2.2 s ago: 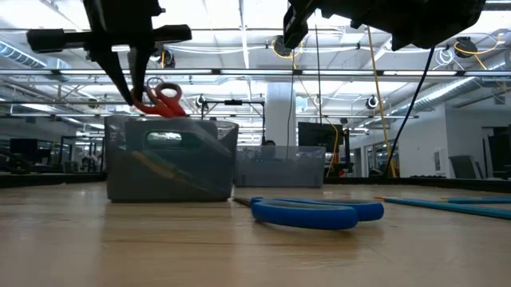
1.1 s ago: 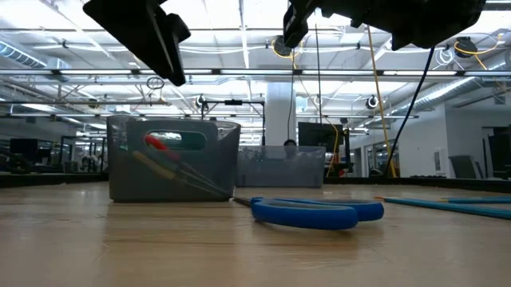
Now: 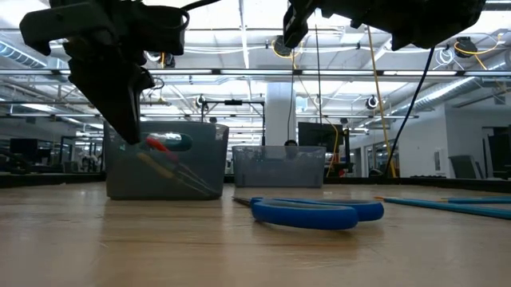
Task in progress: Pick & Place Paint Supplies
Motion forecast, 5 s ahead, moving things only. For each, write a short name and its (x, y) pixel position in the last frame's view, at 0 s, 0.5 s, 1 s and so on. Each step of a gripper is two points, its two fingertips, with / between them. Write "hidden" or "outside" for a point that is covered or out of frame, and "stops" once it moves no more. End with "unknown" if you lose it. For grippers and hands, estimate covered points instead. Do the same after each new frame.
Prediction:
red-handled scissors: (176, 159) (166, 161) (160, 162) (153, 161) stops
translucent grey bin with handle slots: (166, 159) (157, 159) (149, 159) (138, 159) (136, 159) stops
blue-handled scissors: (305, 211) (305, 211) (305, 211) (305, 211) (305, 211) (305, 211) (296, 206) (292, 200) (289, 200) (283, 200) (280, 200)
yellow-handled scissors: (172, 174) (163, 174) (157, 174) (148, 174) (146, 175) stops
robot's left gripper: (131, 145)/(131, 145) (120, 147)/(117, 148) (113, 149)/(100, 150) (83, 153)/(65, 154) (115, 118)/(99, 113) (173, 13)/outside (157, 31)/(149, 17) (155, 34)/(147, 20) stops
robot's right gripper: outside outside outside outside outside (260, 23)/(253, 47) (328, 189)/(316, 183) (318, 183)/(315, 172) (322, 142)/(316, 143) (384, 184)/(367, 188) (316, 182)/(319, 178)

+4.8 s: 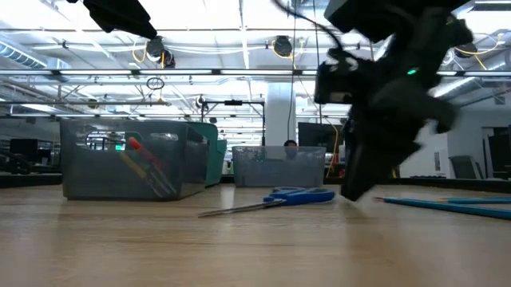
red-handled scissors: (149, 162) (149, 162) (149, 162) (149, 162) (149, 162) (149, 162) (149, 162) (149, 162) (149, 162) (148, 162) (133, 161)
translucent grey bin with handle slots: (133, 159) (133, 159) (133, 159) (133, 159) (133, 159) (133, 159) (133, 159) (133, 159) (133, 159) (131, 159) (115, 158)
blue-handled scissors: (276, 201) (285, 200) (290, 200) (290, 187) (282, 133) (280, 79) (264, 112) (248, 195) (239, 197) (233, 197) (241, 192)
yellow-handled scissors: (144, 175) (144, 175) (144, 175) (144, 175) (144, 175) (144, 175) (144, 175) (144, 175) (144, 175) (141, 175) (124, 174)
robot's left gripper: (156, 36)/(149, 22) (156, 36)/(149, 22) (157, 35)/(150, 22) (158, 34)/(151, 20) (161, 32)/(156, 15) (189, 28)/(192, 10) (221, 39)/(228, 22) (245, 47)/(251, 28) (231, 60)/(234, 40) stops
robot's right gripper: (346, 192)/(341, 190) (285, 167)/(292, 168) (267, 187)/(274, 186) (276, 198)/(280, 195) (265, 177)/(265, 177) (240, 62)/(241, 62) (247, 32)/(247, 32) (248, 38)/(248, 38) (218, 130)/(218, 133) (261, 210)/(259, 203) (291, 224)/(290, 223)

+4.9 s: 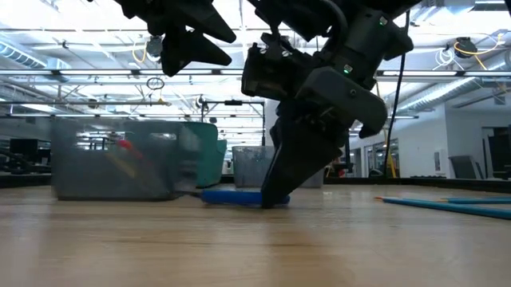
red-handled scissors: (141, 162) (100, 159) stops
translucent grey bin with handle slots: (124, 159) (78, 157) stops
blue-handled scissors: (232, 196) (281, 175) (292, 19) hidden hidden hidden hidden hidden (227, 20) (228, 37) (231, 66)
yellow-handled scissors: (133, 175) (92, 173) stops
robot's left gripper: (230, 61)/(232, 40) (230, 60)/(233, 39) outside outside outside outside outside outside outside (240, 50)/(241, 47) (246, 70)/(249, 69)
robot's right gripper: (287, 222)/(286, 220) (312, 182)/(312, 182) (311, 40)/(311, 40) outside outside outside outside outside outside outside (232, 8)/(249, 16)

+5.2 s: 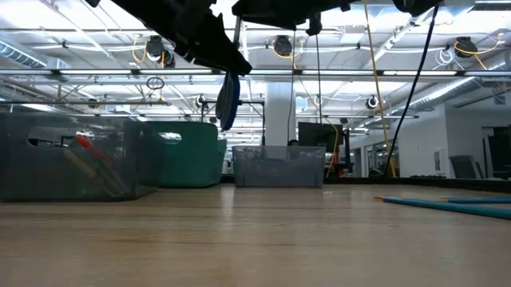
blue-handled scissors: (232, 78) (232, 79) (267, 31) (280, 5) hidden hidden (248, 1) hidden hidden (222, 4) (137, 8)
robot's left gripper: (246, 70)/(249, 69) (244, 67)/(248, 64) (219, 12)/outside (243, 12)/outside (257, 4)/outside (264, 14)/outside outside outside outside outside outside
robot's right gripper: (234, 8)/(243, 13) (232, 6)/(232, 6) outside outside outside outside outside outside (281, 29)/(281, 29) (282, 51)/(282, 51) (282, 47)/(282, 50)

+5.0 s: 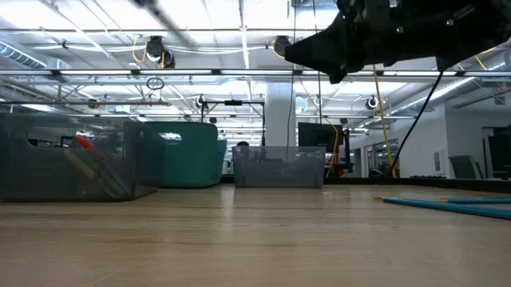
translucent grey bin with handle slots: (78, 157) (78, 157) (78, 157) (78, 157) (78, 157) (78, 157) (78, 157) (78, 157) (79, 157) (82, 157) (91, 158)
blue-handled scissors: (152, 8) (109, 46) (97, 86) (107, 99) (117, 112) (120, 142) (125, 163) (125, 163) (125, 163) (127, 163) (134, 163)
yellow-handled scissors: (92, 173) (92, 173) (92, 173) (92, 173) (92, 173) (92, 173) (92, 173) (92, 173) (92, 173) (94, 173) (102, 173)
robot's left gripper: outside (80, 24)/(80, 21) (102, 51)/(103, 48) (120, 71)/(120, 68) (127, 81)/(130, 69) (136, 89)/(141, 77) (132, 65)/(136, 52) (60, 93)/(71, 87) (35, 135)/(39, 136) (45, 150)/(45, 151) (79, 150)/(79, 151)

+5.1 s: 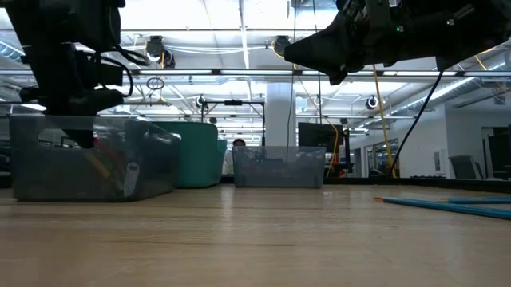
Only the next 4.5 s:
red-handled scissors: (109, 160) (114, 161) (118, 161) (118, 161) (120, 161) (123, 161) stops
translucent grey bin with handle slots: (93, 158) (97, 158) (101, 159) (101, 159) (104, 159) (109, 159) stops
blue-handled scissors: (136, 163) (137, 164) (139, 164) (139, 164) (141, 164) (145, 164) stops
yellow-handled scissors: (105, 173) (109, 173) (113, 173) (113, 173) (115, 173) (118, 173) stops
robot's left gripper: (85, 149)/(86, 149) (90, 135)/(90, 135) outside outside (89, 129)/(89, 129) (110, 133)/(109, 133) (105, 37)/(103, 35) outside (127, 9)/(124, 5) (129, 15)/(126, 12)
robot's right gripper: (282, 45)/(282, 49) (282, 45)/(282, 49) (282, 46)/(282, 49) (282, 46)/(282, 49) (282, 46)/(282, 49) (282, 46)/(282, 49) (287, 34)/(285, 42) (377, 114)/(363, 117) (420, 177)/(405, 174) (428, 212)/(414, 207)

